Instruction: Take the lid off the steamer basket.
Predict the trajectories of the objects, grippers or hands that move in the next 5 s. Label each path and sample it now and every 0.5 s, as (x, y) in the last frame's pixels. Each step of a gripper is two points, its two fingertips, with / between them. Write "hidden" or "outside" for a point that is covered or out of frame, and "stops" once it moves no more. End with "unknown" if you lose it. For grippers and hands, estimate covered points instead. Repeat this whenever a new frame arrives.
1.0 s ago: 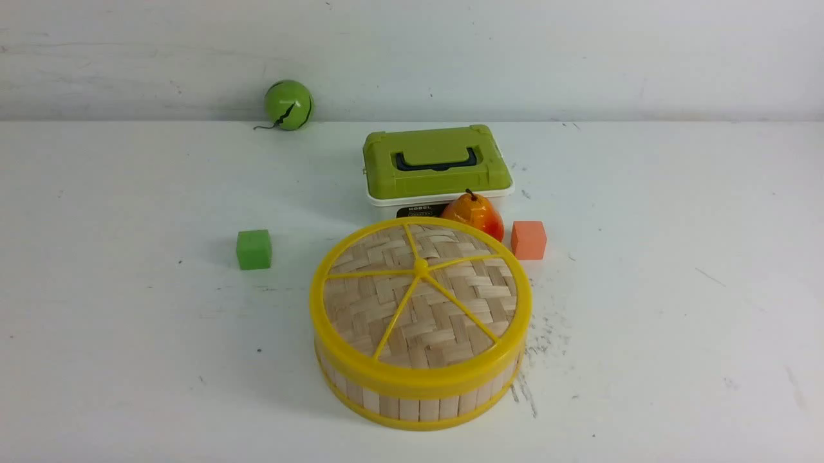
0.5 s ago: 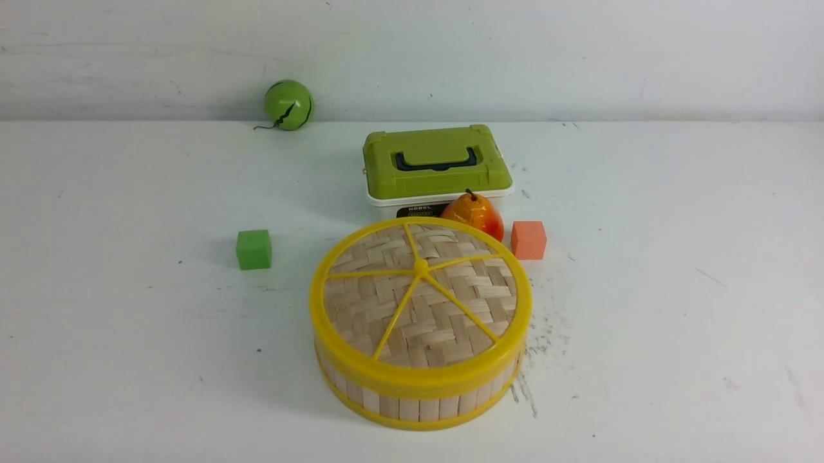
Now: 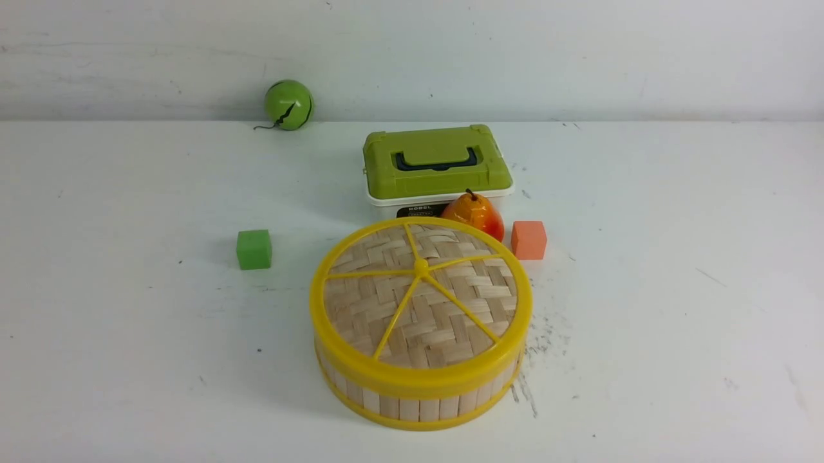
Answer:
yellow-rimmed woven steamer lid: (421, 300) (421, 300) (421, 300) (421, 300) (421, 300) (421, 300) (423, 291) (426, 282) (449, 180) (720, 277) (681, 329)
robot's right gripper: outside outside outside outside (802, 254)/(803, 254) (554, 224)/(556, 223) (409, 255)/(442, 234) (409, 272)/(425, 262) (441, 135)/(452, 128) (704, 221)/(718, 216) (678, 290)/(691, 288)

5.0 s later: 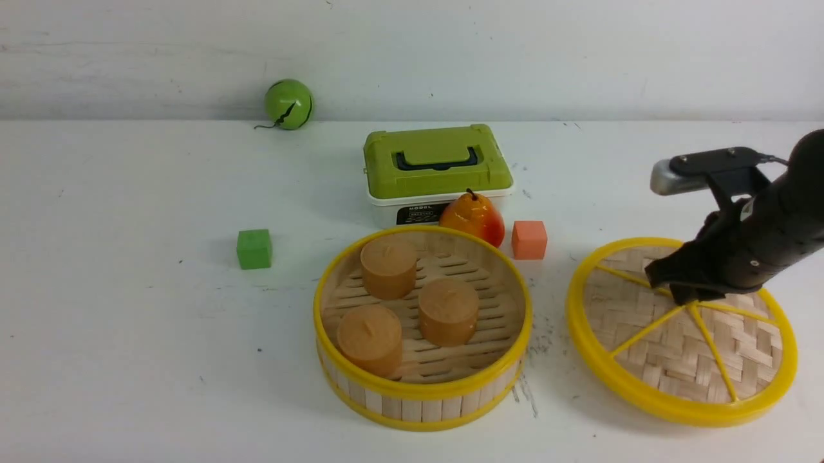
yellow-rimmed woven steamer lid: (681, 329) (671, 350) stops
robot's right gripper: (678, 290)/(691, 288) (663, 299)/(691, 295) outside outside outside outside outside stops

